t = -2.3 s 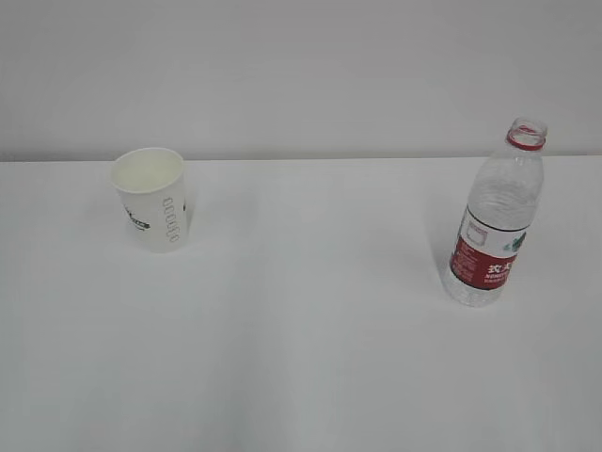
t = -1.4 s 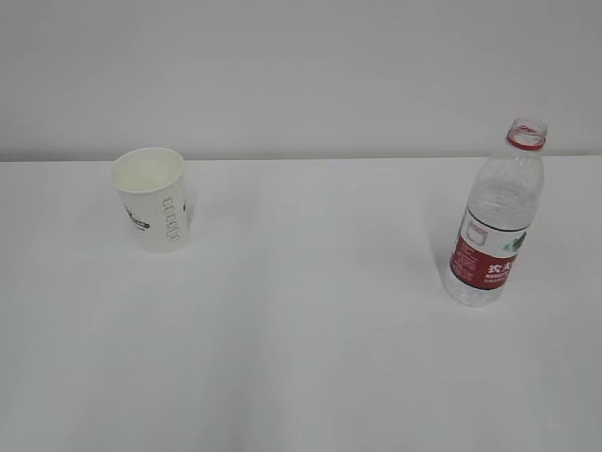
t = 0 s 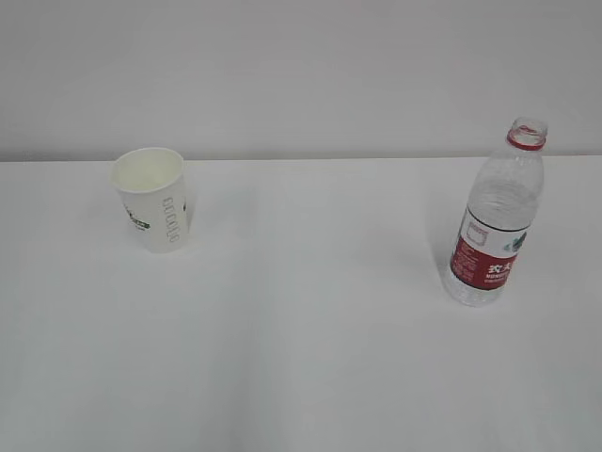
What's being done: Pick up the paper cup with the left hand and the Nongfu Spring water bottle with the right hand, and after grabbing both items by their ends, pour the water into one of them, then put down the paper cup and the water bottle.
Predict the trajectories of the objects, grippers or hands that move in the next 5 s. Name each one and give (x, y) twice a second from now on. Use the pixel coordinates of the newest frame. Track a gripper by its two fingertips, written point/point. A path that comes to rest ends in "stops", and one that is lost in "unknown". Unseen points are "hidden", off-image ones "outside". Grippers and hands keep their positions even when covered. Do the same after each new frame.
robot's left gripper: outside outside outside outside outside outside outside outside outside outside outside/(47, 260)
robot's right gripper: outside outside outside outside outside outside outside outside outside outside (584, 209)/outside

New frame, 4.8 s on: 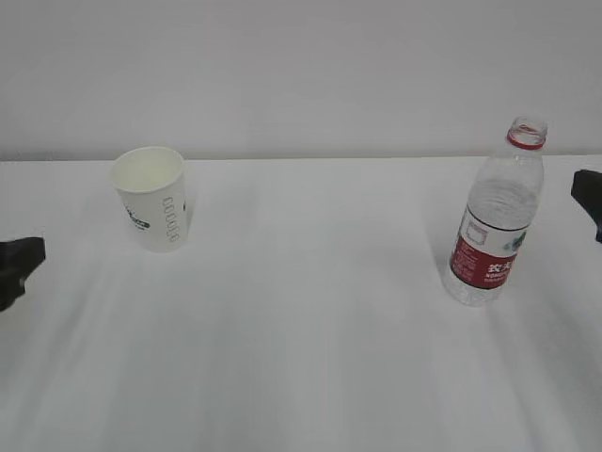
robot's left gripper: outside/(26, 237) outside/(45, 273) outside/(34, 309) (12, 299)/(58, 306) (26, 325)/(71, 332) (26, 322)/(71, 329) (56, 282)/(99, 292) (52, 280)/(110, 294) stops
robot's right gripper: (585, 182)/outside (580, 247)/outside (561, 298)/outside (549, 294)/outside (539, 284)/(596, 269) (533, 311)/(587, 295) (533, 310)/(588, 295) (529, 309)/(591, 292) (521, 296)/(583, 280) (499, 283)/(558, 269) (481, 273)/(536, 262)

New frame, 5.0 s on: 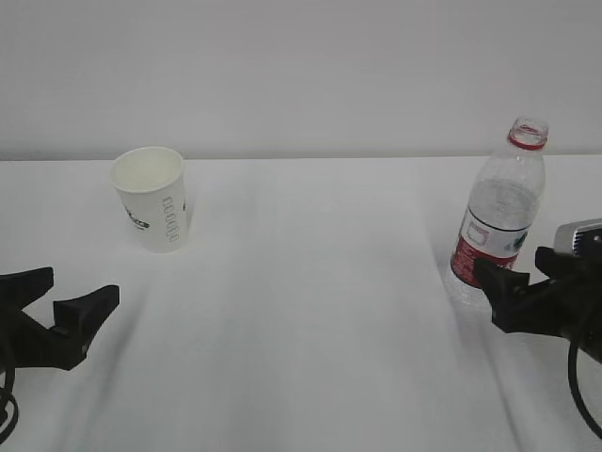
clear water bottle with red label: (496, 217) (497, 216) (499, 215) (500, 215) (511, 206) (525, 188) (538, 167) (538, 170) stops
robot's left gripper: (52, 280)/(108, 293) (52, 280)/(107, 293) (53, 281)/(107, 293) (53, 281)/(106, 292) (53, 281)/(105, 292) (54, 281)/(104, 292) (54, 281)/(104, 292) (76, 266)/(131, 279) (92, 250)/(145, 260) (108, 235)/(160, 244) (117, 233)/(167, 240)
robot's right gripper: (482, 273)/(537, 262) (468, 263)/(521, 252) (455, 244)/(506, 235) (458, 240)/(502, 232) (461, 243)/(503, 235) (476, 217)/(521, 206) (487, 197)/(535, 183) (485, 204)/(532, 188) stops

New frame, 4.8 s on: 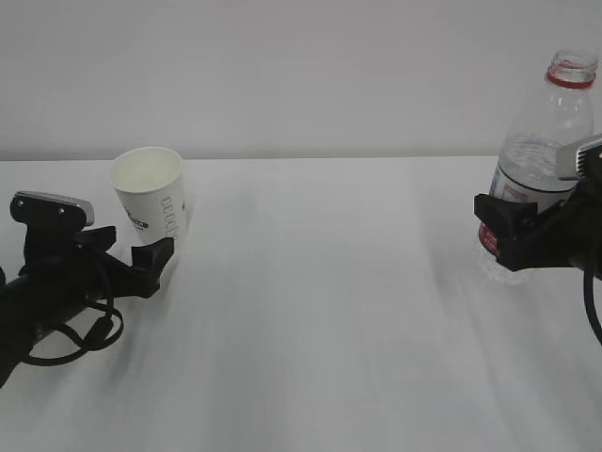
white paper cup: (151, 198) (151, 198) (152, 196) (153, 194) (151, 194) (153, 197) (155, 203) (163, 213) (182, 232) (200, 257) (234, 284)
clear water bottle with red label: (535, 171) (535, 171) (535, 171) (535, 171) (535, 171) (535, 171) (535, 171) (534, 172) (531, 174) (527, 175) (521, 178)
robot's left gripper: (114, 237)/(164, 245) (123, 230)/(172, 237) (133, 213)/(181, 219) (137, 208)/(184, 212) (139, 207)/(182, 211) (147, 207)/(186, 212) (146, 209)/(186, 219) (157, 226)/(195, 242) (193, 237)/(223, 263) (219, 272)/(241, 307) (243, 286)/(261, 329)
robot's right gripper: (483, 206)/(530, 190) (483, 206)/(529, 190) (483, 206)/(529, 190) (483, 207)/(529, 190) (483, 207)/(529, 190) (483, 207)/(529, 191) (483, 207)/(529, 191) (483, 207)/(529, 191) (480, 209)/(526, 192) (477, 211)/(523, 192) (471, 215)/(516, 195)

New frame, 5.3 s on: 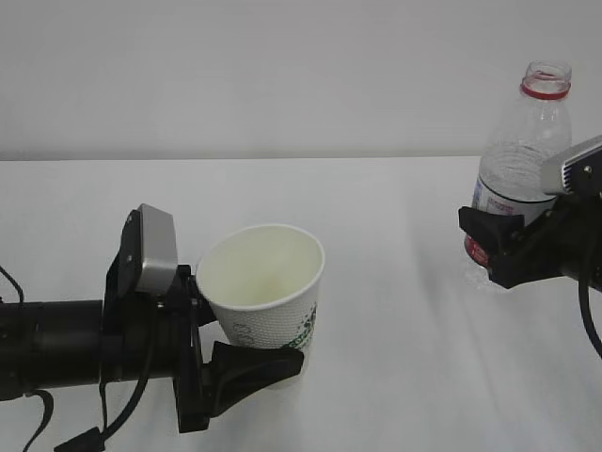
white paper cup: (263, 300) (322, 297) (360, 321) (369, 328) (374, 336) (376, 339) (378, 341) (379, 344) (379, 342) (378, 337) (377, 331)
clear water bottle with red label: (517, 180) (508, 185) (496, 189) (478, 172) (458, 149) (451, 146) (448, 146) (444, 147) (440, 145) (437, 150) (436, 154)
robot's left gripper: (269, 300)/(288, 349) (323, 295)/(343, 353) (360, 320)/(381, 388) (367, 338)/(388, 406) (369, 334)/(392, 401) (374, 329)/(396, 396) (374, 329)/(397, 396) (376, 338)/(397, 407) (377, 338)/(396, 408) (374, 326)/(396, 392) (374, 326)/(396, 392)
robot's right gripper: (469, 217)/(512, 196) (460, 224)/(502, 201) (449, 231)/(489, 206) (432, 225)/(467, 196) (412, 204)/(446, 171) (405, 194)/(436, 157) (405, 197)/(435, 156) (407, 200)/(433, 153) (405, 198)/(429, 147) (405, 198)/(427, 143) (403, 194)/(423, 136)

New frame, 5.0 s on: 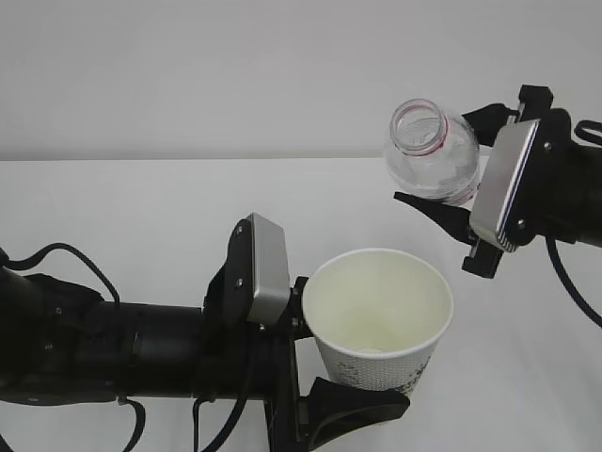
white paper cup: (377, 331) (377, 331) (377, 328) (376, 311) (375, 306) (375, 307) (375, 309) (376, 311) (376, 312) (378, 318) (378, 318)
clear water bottle with red label: (435, 154) (438, 147) (438, 144) (440, 141) (441, 135) (441, 132) (441, 131) (440, 132) (439, 133) (438, 136) (438, 139)
robot's left gripper: (374, 326)/(396, 392) (374, 326)/(396, 392) (374, 326)/(396, 392) (372, 307)/(396, 373) (372, 302)/(395, 370) (372, 303)/(394, 371) (372, 303)/(394, 371) (372, 304)/(394, 371) (373, 308)/(394, 377) (375, 313)/(394, 384) (375, 314)/(394, 384)
robot's right gripper: (404, 194)/(423, 137) (407, 185)/(427, 127) (414, 175)/(433, 117) (412, 172)/(433, 113) (413, 161)/(435, 101) (413, 159)/(433, 98) (413, 157)/(432, 95) (412, 153)/(430, 90) (411, 149)/(429, 86) stops

